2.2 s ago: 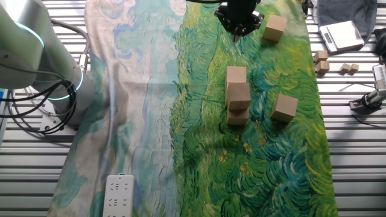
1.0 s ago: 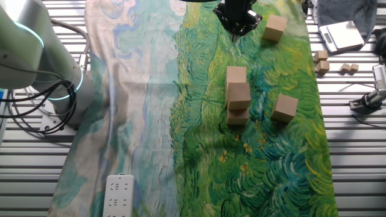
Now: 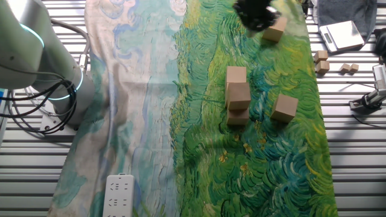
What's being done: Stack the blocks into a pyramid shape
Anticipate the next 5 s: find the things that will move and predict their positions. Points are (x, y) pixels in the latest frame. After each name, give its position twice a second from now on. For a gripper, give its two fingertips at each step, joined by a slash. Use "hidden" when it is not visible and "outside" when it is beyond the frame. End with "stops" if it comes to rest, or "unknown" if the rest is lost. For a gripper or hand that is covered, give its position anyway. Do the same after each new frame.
gripper: (255, 36)/(255, 36) (272, 33)/(272, 33) (277, 32)/(277, 32) (277, 32)/(277, 32) (276, 33)/(276, 33) (276, 33)/(276, 33) (276, 33)/(276, 33) (277, 32)/(277, 32) (285, 29)/(285, 29) (285, 31)/(285, 31) (282, 30)/(282, 30)

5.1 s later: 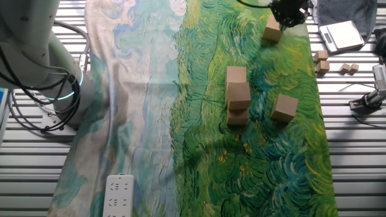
gripper: (282, 30)/(282, 30) (281, 30)/(283, 31) (276, 27)/(288, 34) (271, 21)/(293, 36) (270, 22)/(294, 36) (272, 24)/(292, 36) (271, 24)/(292, 35) (271, 25)/(292, 36) (272, 23)/(296, 36) stops

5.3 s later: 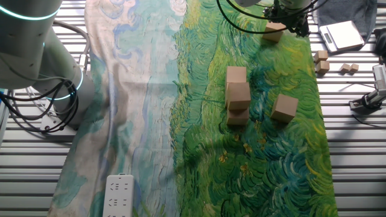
gripper: (272, 22)/(296, 36) (271, 22)/(296, 36) (274, 25)/(293, 35) (281, 30)/(285, 32) (283, 31)/(283, 31) (282, 30)/(284, 31) (281, 24)/(290, 29) (280, 20)/(301, 32) (279, 19)/(302, 35) (279, 18)/(299, 37) (279, 16)/(297, 38)

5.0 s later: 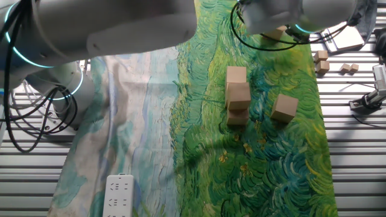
gripper: (279, 16)/(297, 38) (275, 15)/(295, 35) (275, 16)/(295, 34) (276, 14)/(295, 34) (276, 13)/(292, 36) (276, 14)/(291, 36) (274, 18)/(289, 37) (274, 22)/(287, 35) (275, 24)/(285, 34) (275, 24)/(285, 33) (272, 21)/(291, 33)

